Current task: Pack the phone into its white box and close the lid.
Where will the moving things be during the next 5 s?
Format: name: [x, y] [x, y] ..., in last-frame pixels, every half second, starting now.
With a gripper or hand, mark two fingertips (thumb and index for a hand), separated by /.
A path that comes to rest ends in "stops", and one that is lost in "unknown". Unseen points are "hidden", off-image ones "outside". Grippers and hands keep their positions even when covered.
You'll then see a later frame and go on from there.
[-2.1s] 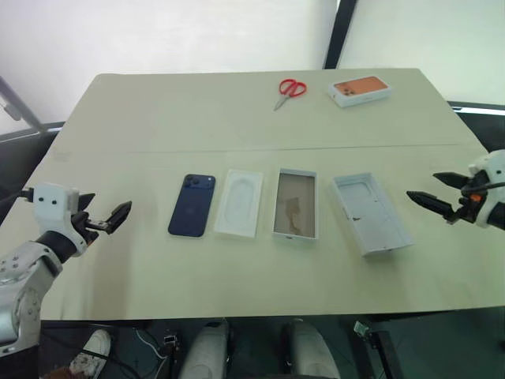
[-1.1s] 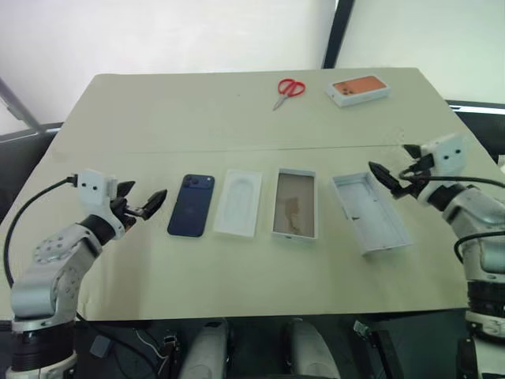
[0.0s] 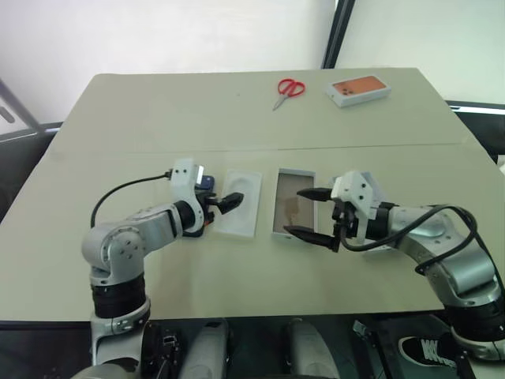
white insert tray: [238, 203] [240, 203] [241, 201] [236, 190] [260, 189] [288, 200] [299, 205] [300, 206] [300, 206] [296, 204] [294, 203]
left gripper: [220, 197]/[244, 195] [229, 204]/[247, 201] [231, 203]/[242, 199] [220, 193]/[223, 187] [242, 190]/[245, 188] [271, 197]/[274, 195] [268, 193]/[279, 192] [204, 180]/[232, 189] [204, 211]/[225, 238] [214, 223]/[231, 254] [212, 224]/[230, 255]
right gripper: [297, 193]/[282, 227] [296, 192]/[282, 227] [296, 192]/[282, 227] [296, 192]/[282, 227] [303, 194]/[288, 228] [311, 196]/[297, 229] [309, 194]/[296, 225] [301, 189]/[293, 208] [297, 193]/[296, 208] [294, 199]/[294, 205] [292, 205]/[292, 210]

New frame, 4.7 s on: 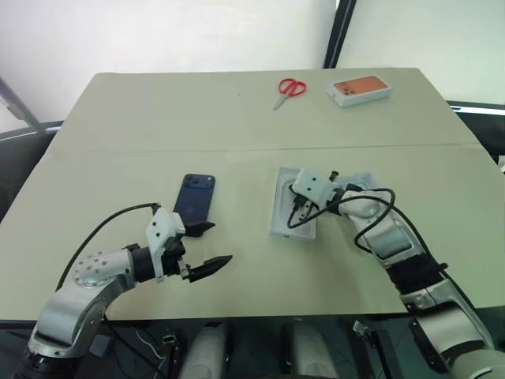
white insert tray: [294, 204] [294, 203] [294, 203] [292, 204] [281, 207] [271, 211] stops
white box base: [294, 205] [294, 205] [294, 205] [292, 205] [281, 209] [271, 212] stops
left gripper: [215, 224]/[233, 256] [210, 224]/[228, 254] [204, 225]/[223, 253] [202, 226]/[222, 254] [203, 226]/[223, 254] [180, 211]/[202, 229] [157, 195]/[177, 194] [174, 206]/[184, 201] [180, 210]/[195, 205] [182, 211]/[198, 206] [182, 212]/[191, 208]
right gripper: [294, 202]/[294, 207] [292, 207]/[291, 212] [291, 215]/[289, 229] [289, 228]/[287, 246] [282, 236]/[280, 241] [267, 214]/[263, 226] [243, 186]/[240, 199] [217, 208]/[217, 212] [211, 213]/[211, 217] [207, 214]/[207, 218] [212, 212]/[212, 216]
human hand: outside outside outside outside outside [491, 145]/[487, 136] [473, 118]/[471, 107] [453, 113]/[455, 106] [455, 114]/[457, 108] [454, 115]/[457, 108] [458, 120]/[457, 114]

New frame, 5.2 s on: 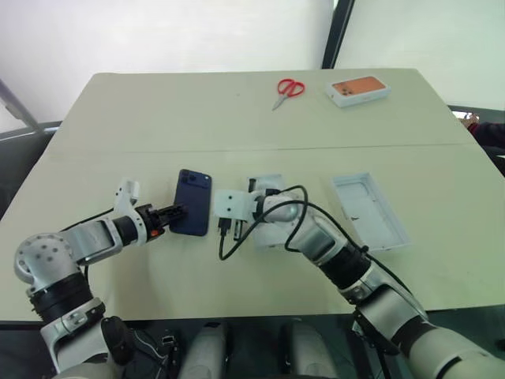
dark blue phone: [191, 202] [215, 191] [254, 184] [267, 201] [275, 209] [275, 209] [275, 209] [277, 210] [295, 212] [302, 215] [303, 216]
white box base: [271, 212] [274, 212] [277, 212] [277, 212] [277, 212] [277, 212] [277, 212] [278, 212] [296, 214] [303, 217] [305, 217]
left gripper: [182, 212]/[187, 209] [204, 202]/[208, 198] [243, 196]/[247, 192] [258, 210]/[263, 207] [257, 210]/[275, 201] [238, 213]/[242, 210] [224, 221]/[226, 219] [254, 221]/[256, 220] [271, 222]/[274, 220] [280, 226]/[282, 224] [255, 220]/[256, 218]
right gripper: [215, 211]/[215, 215] [243, 195]/[243, 198] [286, 194]/[286, 196] [298, 191]/[298, 193] [298, 191]/[298, 193] [300, 191]/[300, 193] [309, 200]/[309, 202] [300, 212]/[300, 215] [318, 217]/[318, 220] [327, 217]/[327, 220] [359, 191]/[341, 214]
human hand: [461, 123]/[458, 118] [475, 136]/[472, 130] [491, 152]/[488, 144] outside outside outside outside outside outside outside outside

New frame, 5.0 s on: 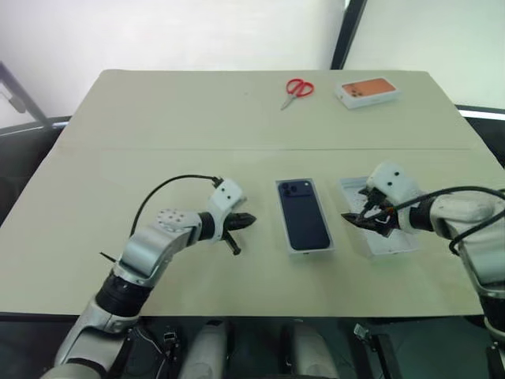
white box lid with blue phone picture: [376, 216] [379, 216] [372, 208] [286, 158] [245, 200] [278, 202] [283, 205] [287, 205] [296, 205] [302, 209] [307, 213]
left gripper: [255, 220]/[256, 218] [260, 248]/[261, 246] [257, 245]/[259, 243] [232, 221]/[234, 220] [226, 212]/[228, 211] [267, 198]/[268, 196] [276, 195]/[278, 193] [242, 206]/[243, 204] [270, 217]/[271, 215] [278, 223]/[279, 221] [282, 226]/[283, 225]
right gripper: [359, 191]/[341, 214] [359, 190]/[342, 220] [360, 206]/[349, 213] [284, 159]/[280, 159] [238, 189]/[233, 188] [288, 175]/[280, 174] [347, 171]/[322, 183] [325, 192]/[323, 197] [322, 200]/[320, 206] [329, 207]/[328, 211] [333, 216]/[333, 219]

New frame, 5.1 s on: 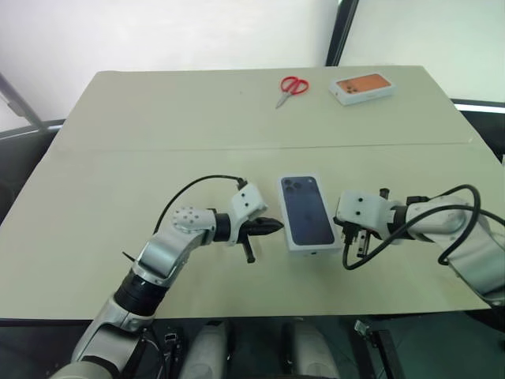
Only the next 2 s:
left gripper: [282, 227]/[284, 225] [279, 223]/[280, 222] [275, 201]/[276, 199] [283, 198]/[284, 195] [224, 187]/[226, 185]
right gripper: [334, 218]/[334, 220] [331, 222]/[331, 224] [329, 217]/[329, 220] [323, 235]/[323, 238] [337, 184]/[337, 186]

